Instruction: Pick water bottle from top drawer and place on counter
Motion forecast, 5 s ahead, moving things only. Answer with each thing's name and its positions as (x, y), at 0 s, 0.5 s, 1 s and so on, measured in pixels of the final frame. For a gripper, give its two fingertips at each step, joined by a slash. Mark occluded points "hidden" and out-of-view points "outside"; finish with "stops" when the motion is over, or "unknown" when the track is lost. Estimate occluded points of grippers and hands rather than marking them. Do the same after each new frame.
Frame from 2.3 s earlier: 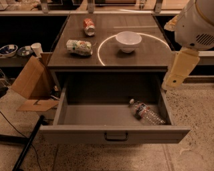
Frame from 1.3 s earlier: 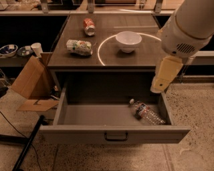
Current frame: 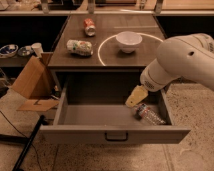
clear plastic water bottle: (148, 114) (148, 114) (148, 114) (148, 114) (148, 114) (148, 114) (147, 114) (147, 115) (148, 114) (149, 112) (154, 109)
robot gripper with yellow fingers: (128, 106)/(142, 72) (124, 106)/(141, 80) (122, 107)/(140, 84) (120, 109)/(138, 88) (119, 113)/(136, 92) (121, 113)/(136, 95) (124, 110)/(134, 99) (127, 107)/(132, 101) (129, 104)/(134, 99) (132, 100)/(137, 94) (135, 94)/(141, 86)

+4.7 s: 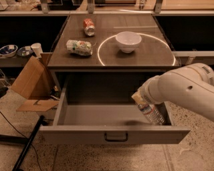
clear plastic water bottle: (150, 111) (154, 105) (154, 96) (151, 81) hidden hidden hidden hidden hidden hidden (145, 52)
robot gripper with yellow fingers: (133, 98)/(138, 91) (136, 92)/(142, 83) (137, 84)/(143, 74) (132, 70)/(139, 58) (119, 60)/(126, 48) (110, 53)/(116, 41) (108, 50)/(114, 38) (118, 50)/(123, 39) (124, 52)/(127, 41) (127, 54)/(129, 42) (128, 56)/(129, 43)

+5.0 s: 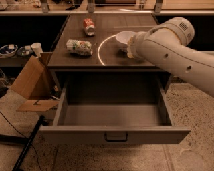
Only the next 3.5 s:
robot gripper with yellow fingers: (128, 56)/(129, 43) (129, 58)/(129, 42) (130, 60)/(130, 41) (131, 64)/(131, 37) (134, 72)/(133, 27) (137, 73)/(134, 27) (141, 76)/(134, 29) (144, 80)/(137, 33)

